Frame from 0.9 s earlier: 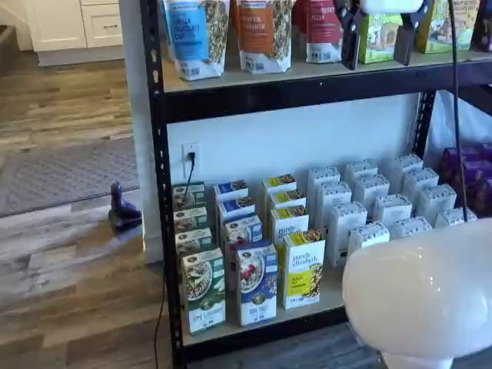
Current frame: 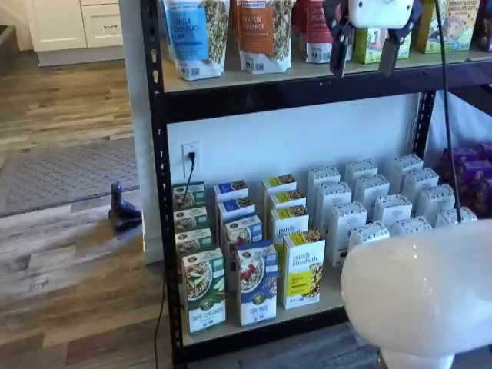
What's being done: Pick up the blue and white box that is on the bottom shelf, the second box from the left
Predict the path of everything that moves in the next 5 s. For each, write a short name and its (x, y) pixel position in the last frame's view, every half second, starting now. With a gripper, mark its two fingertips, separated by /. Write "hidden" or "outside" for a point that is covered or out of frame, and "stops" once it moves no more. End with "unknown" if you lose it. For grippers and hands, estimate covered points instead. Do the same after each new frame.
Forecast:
robot gripper: (338, 77)/(386, 76) (327, 107)/(372, 105) (315, 136)/(359, 134) (304, 167)/(346, 163) (295, 201)/(335, 195) (284, 231)/(324, 224) (283, 250)/(321, 242) (277, 258)/(314, 250) (268, 258)/(304, 250) (259, 258)/(293, 250) (256, 260)/(289, 252)

